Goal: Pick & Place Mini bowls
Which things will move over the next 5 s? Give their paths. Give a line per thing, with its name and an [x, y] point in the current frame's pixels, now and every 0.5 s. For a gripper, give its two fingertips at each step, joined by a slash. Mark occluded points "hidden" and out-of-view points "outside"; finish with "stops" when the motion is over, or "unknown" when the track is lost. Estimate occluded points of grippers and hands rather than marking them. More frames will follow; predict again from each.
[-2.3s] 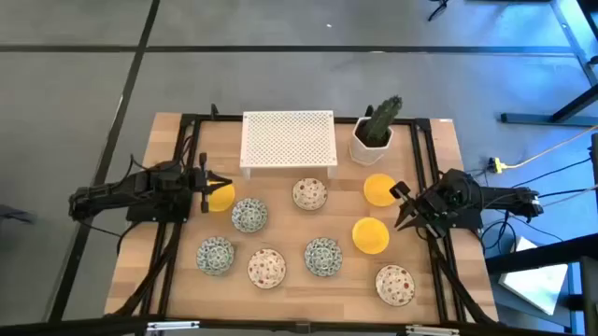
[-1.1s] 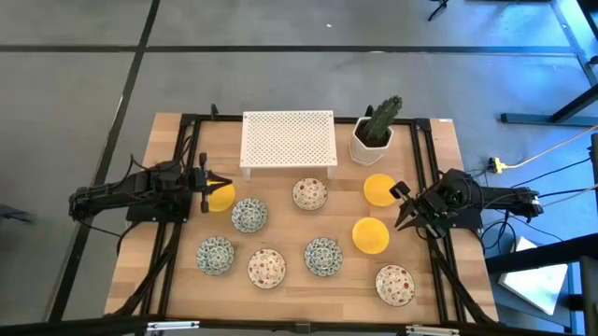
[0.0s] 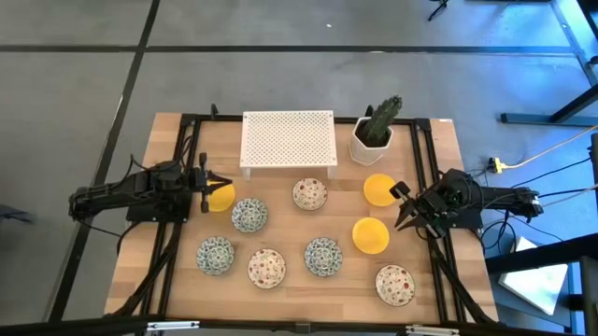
robot's left gripper: [232, 182]/[232, 183] [232, 182]/[232, 183] [232, 182]/[232, 183] [231, 175]/[231, 176] [223, 165]/[223, 166] [230, 156]/[230, 156] [238, 159]/[240, 162] [241, 164]/[242, 168] stops
robot's right gripper: [396, 229]/[393, 226] [396, 229]/[393, 226] [396, 229]/[393, 226] [400, 225]/[398, 222] [380, 190]/[379, 187] [378, 182]/[378, 179] [378, 171]/[379, 169] [373, 180]/[373, 178] [367, 185]/[367, 183] [374, 182]/[376, 180] [392, 181]/[402, 175]

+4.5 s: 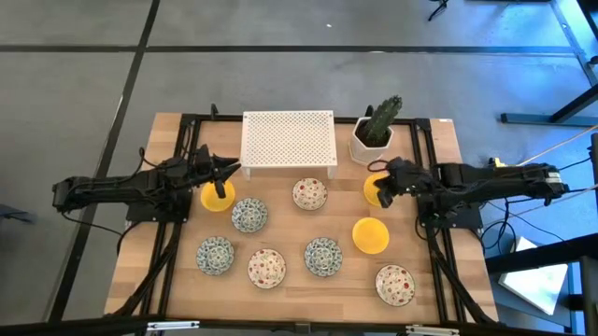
yellow bowl: [380, 189] [380, 189] [377, 191] [364, 188] [330, 161] [305, 135] [307, 129] [309, 124] [310, 120] stops
robot's right gripper: [374, 182]/[376, 180] [392, 181]/[402, 175] [386, 190]/[394, 185] [381, 189]/[381, 188] [340, 145]/[340, 145] [315, 111]/[315, 110] [324, 103]/[324, 102] [323, 104]/[326, 99] [312, 115]/[315, 109] [325, 171]/[328, 165] [360, 216]/[362, 210]

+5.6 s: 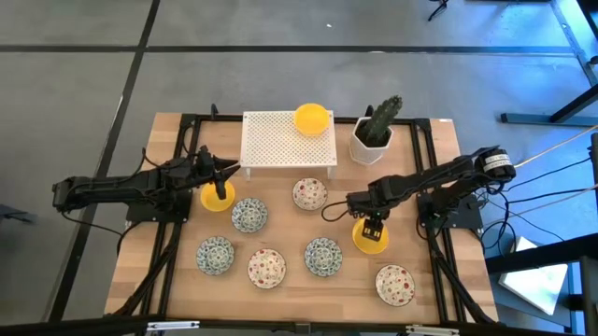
yellow bowl: [370, 235] [369, 237] [341, 226] [314, 145] [304, 113] [307, 113] [310, 114] stops
robot's left gripper: [239, 162]/[241, 166] [239, 163]/[241, 167] [239, 162]/[241, 166] [239, 160]/[241, 164] [240, 162]/[242, 166] [240, 163]/[242, 167] [239, 161]/[241, 166] [237, 160]/[240, 164] [235, 161]/[238, 164] [240, 165]/[243, 170] [226, 168]/[231, 175]
robot's right gripper: [370, 226]/[373, 216] [370, 223]/[370, 222] [340, 207]/[340, 207] [317, 121]/[318, 120] [318, 99]/[319, 98] [323, 98]/[324, 97] [323, 100]/[324, 99] [319, 100]/[325, 93] [305, 127]/[309, 119] [295, 217]/[292, 210] [304, 220]/[302, 213]

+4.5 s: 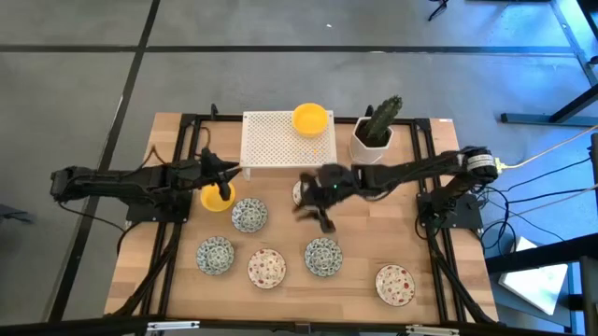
yellow bowl: [218, 195] [218, 195] [218, 195] [218, 195] [219, 194] [221, 191] [223, 187] [256, 137] [294, 104] [306, 108] [309, 115]
robot's left gripper: [240, 165]/[243, 170] [226, 168]/[231, 175] [206, 178]/[214, 185] [208, 177]/[215, 185] [208, 177]/[215, 183] [212, 185]/[215, 188] [213, 180]/[213, 181] [244, 125]/[244, 125] [286, 93]/[286, 93] [300, 100]/[301, 101] [296, 97]/[300, 100]
robot's right gripper: [295, 217]/[292, 210] [304, 220]/[302, 213] [303, 220]/[302, 213] [303, 223]/[302, 216] [304, 225]/[303, 218] [304, 225]/[303, 218] [311, 222]/[310, 215] [330, 207]/[332, 201] [342, 197]/[345, 191] [346, 194]/[348, 188] [347, 193]/[350, 187]

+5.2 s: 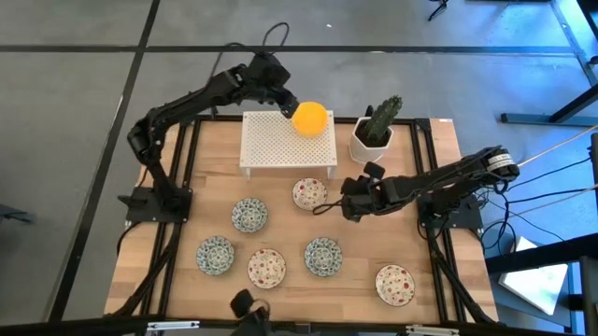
white bowl with red flowers: [309, 194] [309, 194] [309, 194] [309, 194] [309, 194] [311, 199] [300, 183] [280, 150] [264, 122] stops
robot's left gripper: [290, 94]/[295, 99] [275, 136]/[278, 142] [291, 185]/[292, 196] [307, 201]/[302, 212] [303, 205]/[300, 211] [302, 213]/[302, 214] [304, 211]/[304, 211] [286, 172]/[286, 172] [266, 136]/[266, 137] stops
robot's right gripper: [349, 188]/[353, 182] [358, 186]/[361, 181] [352, 195]/[355, 190] [352, 196]/[355, 191] [353, 197]/[356, 192] [353, 197]/[355, 191] [354, 200]/[356, 194] [355, 203]/[357, 197] [355, 205]/[356, 199] [349, 204]/[350, 197] [347, 197]/[348, 190]

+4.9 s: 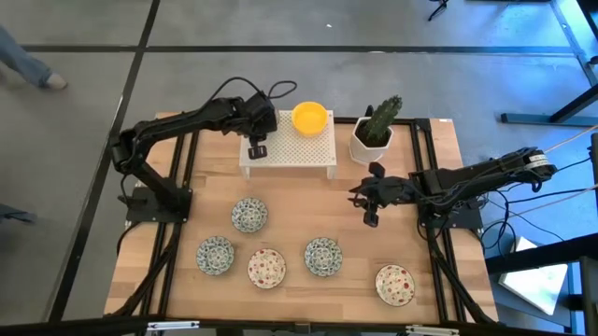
white bowl with red flowers: [395, 285] [395, 285] [395, 285] [395, 285] [395, 285] [395, 284] [396, 283] [396, 282] [392, 281] [356, 232] [348, 207]
robot's left gripper: [265, 134]/[265, 135] [265, 131]/[266, 138] [294, 151]/[292, 162] [311, 177]/[308, 188] [361, 233]/[354, 241] [354, 231]/[348, 240] [342, 202]/[339, 212] [326, 183]/[326, 193] [319, 181]/[321, 192] [330, 190]/[331, 201] [334, 186]/[336, 197]
robot's right gripper: [348, 198]/[350, 191] [345, 191]/[347, 184] [358, 183]/[360, 176] [358, 183]/[360, 176] [384, 178]/[387, 172] [387, 210]/[390, 205] [398, 263]/[400, 257] [396, 274]/[399, 262] [390, 266]/[390, 264] [363, 218]/[364, 217] [357, 193]/[358, 193]

